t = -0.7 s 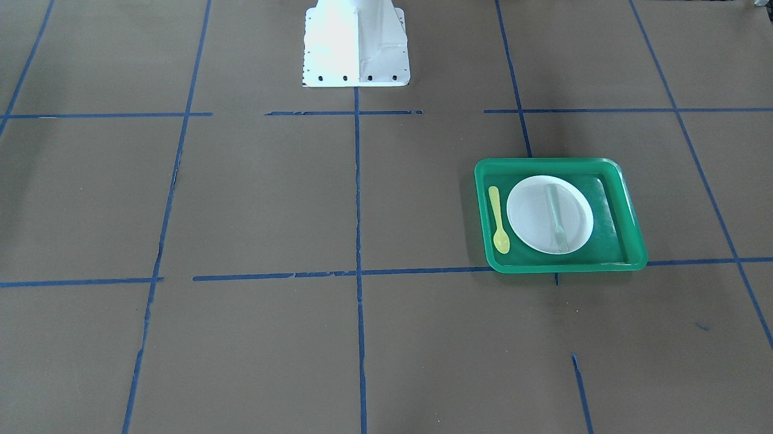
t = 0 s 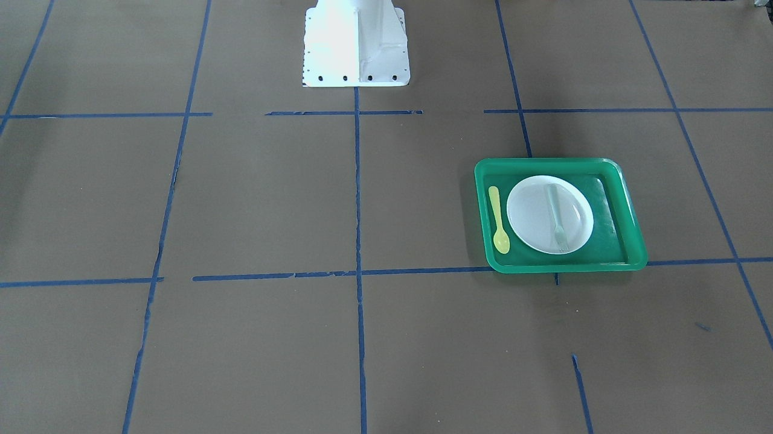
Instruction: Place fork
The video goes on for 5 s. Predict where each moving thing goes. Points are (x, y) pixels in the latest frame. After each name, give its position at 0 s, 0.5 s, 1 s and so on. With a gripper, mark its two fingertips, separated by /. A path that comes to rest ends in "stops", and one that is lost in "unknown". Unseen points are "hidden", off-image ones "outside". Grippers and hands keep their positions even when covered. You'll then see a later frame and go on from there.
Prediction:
pale green plastic fork: (557, 217) (557, 217) (557, 217) (557, 217) (557, 217) (557, 217) (557, 217) (557, 217) (570, 218) (591, 220) (607, 221)
robot's left gripper: outside outside/(748, 162) (661, 194)/(618, 186) (593, 209)/(553, 203) (568, 214)/(539, 211) (567, 216)/(541, 213) (566, 216)/(545, 214) (565, 216)/(547, 215) (560, 215)/(551, 214) (580, 216)/(572, 215) (630, 211)/(623, 211)

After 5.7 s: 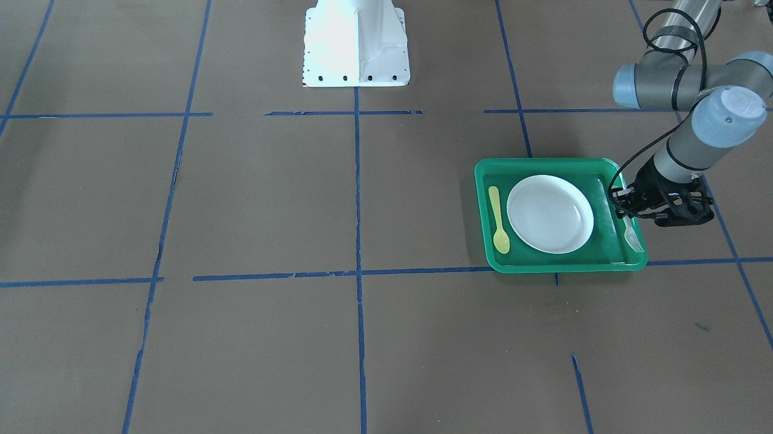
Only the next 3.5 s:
pale green plastic fork: (627, 221) (618, 220) (609, 220) (603, 219) stops
robot's left gripper: (625, 216)/(618, 217) (617, 215)/(610, 216) (610, 214)/(602, 214) (628, 210)/(590, 210) (695, 206)/(651, 202) outside/(756, 170) outside outside

